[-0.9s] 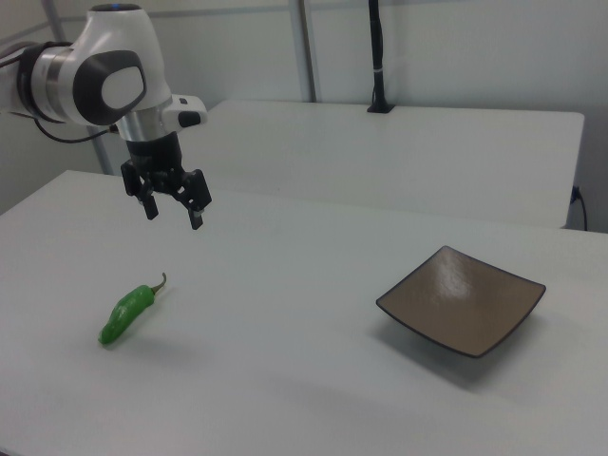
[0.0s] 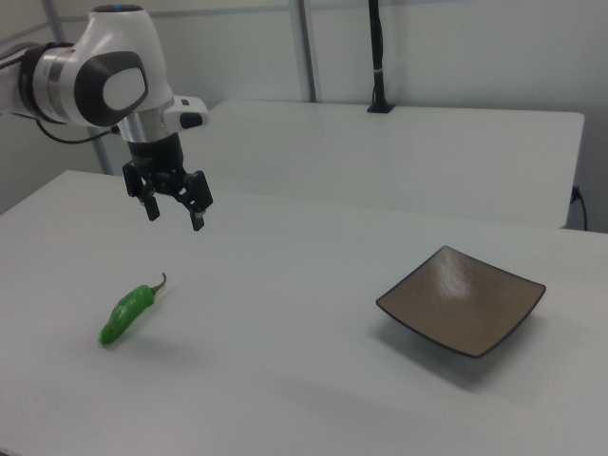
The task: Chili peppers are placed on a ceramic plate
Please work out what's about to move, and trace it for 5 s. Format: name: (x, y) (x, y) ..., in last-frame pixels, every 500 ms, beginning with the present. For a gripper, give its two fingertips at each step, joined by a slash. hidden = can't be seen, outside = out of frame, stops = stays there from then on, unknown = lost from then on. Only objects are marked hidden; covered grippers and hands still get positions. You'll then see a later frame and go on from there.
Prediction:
green chili pepper: (128, 312) (128, 312) (128, 312) (128, 312) (128, 312) (128, 311) (130, 301) (144, 276) (177, 255) (224, 247) (272, 242)
gripper: (199, 228)/(158, 219) (186, 231)/(149, 220) (157, 255)/(120, 245) (150, 286)/(114, 278) (148, 305)/(112, 297) (143, 313)/(119, 307) (139, 309)/(125, 306) (155, 279)/(140, 276) (190, 246)/(175, 244) (237, 238)/(221, 236) (279, 245)/(262, 244)

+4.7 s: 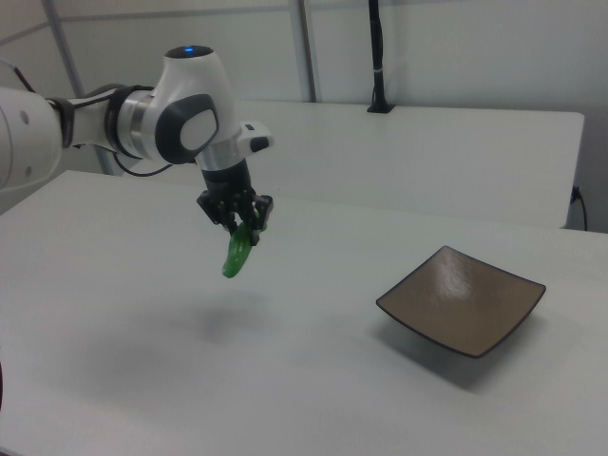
green chili pepper: (242, 243) (292, 241) (341, 238) (392, 232) (427, 246) (449, 274) (460, 289) stops
gripper: (254, 243)/(238, 241) (302, 243)/(286, 242) (357, 239)/(340, 237) (406, 234)/(389, 232) (442, 218)/(424, 219) (469, 212)/(437, 219) (469, 210)/(425, 220) (441, 217)/(394, 220) (348, 231)/(303, 224) (282, 230)/(242, 220) (221, 229)/(181, 220)

